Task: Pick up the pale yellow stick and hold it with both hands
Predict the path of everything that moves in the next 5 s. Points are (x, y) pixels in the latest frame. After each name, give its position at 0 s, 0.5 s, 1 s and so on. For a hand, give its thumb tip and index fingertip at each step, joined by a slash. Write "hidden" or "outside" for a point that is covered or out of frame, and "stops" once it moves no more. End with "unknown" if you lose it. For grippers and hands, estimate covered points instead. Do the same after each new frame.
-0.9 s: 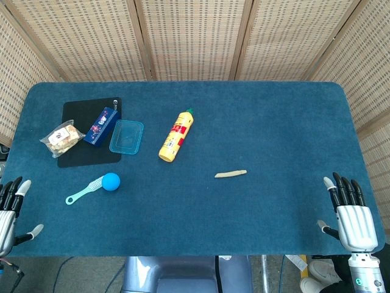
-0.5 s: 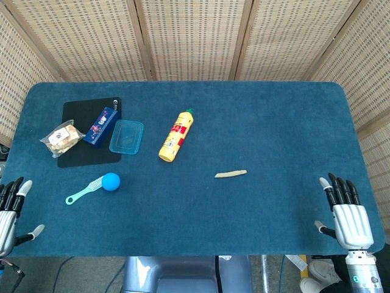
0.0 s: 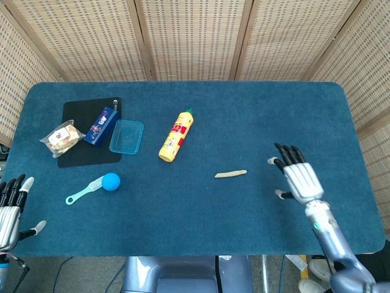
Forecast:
pale yellow stick: (230, 174) (230, 174) (230, 174) (231, 174) (230, 175) (222, 178) (203, 180) (185, 182) (179, 182) (181, 182) (179, 186)
left robot hand: (44, 222)/(32, 178) (41, 217)/(27, 174) (41, 215)/(26, 173) (41, 215)/(26, 173) (44, 216)/(30, 173) (49, 213)/(39, 169) (76, 198)/(78, 157) (113, 186)/(126, 157) (144, 187)/(158, 172) (158, 186)/(167, 175) (166, 188)/(174, 179)
right robot hand: (277, 192)/(269, 161) (247, 181)/(243, 163) (238, 178)/(235, 167) (240, 178)/(237, 170) (239, 178)/(237, 172) (231, 180)/(229, 175) (213, 183)/(211, 177) (195, 186)/(193, 181) (189, 186)/(187, 180) (191, 186)/(189, 180) (189, 189)/(187, 184)

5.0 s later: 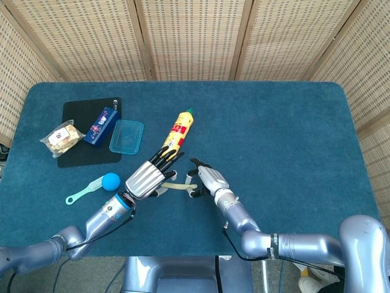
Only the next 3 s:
pale yellow stick: (179, 186) (180, 187) (182, 187) (183, 187) (185, 185) (178, 181) (161, 174)
left robot hand: (166, 188)/(174, 179) (168, 189)/(173, 182) (170, 189)/(173, 184) (171, 189)/(174, 184) (171, 187)/(174, 183) (163, 182)/(166, 178) (147, 175)/(150, 171)
right robot hand: (189, 189)/(187, 184) (190, 189)/(189, 184) (192, 189)/(190, 184) (193, 189)/(191, 184) (196, 187)/(194, 183) (205, 181)/(203, 177) (222, 171)/(220, 167)

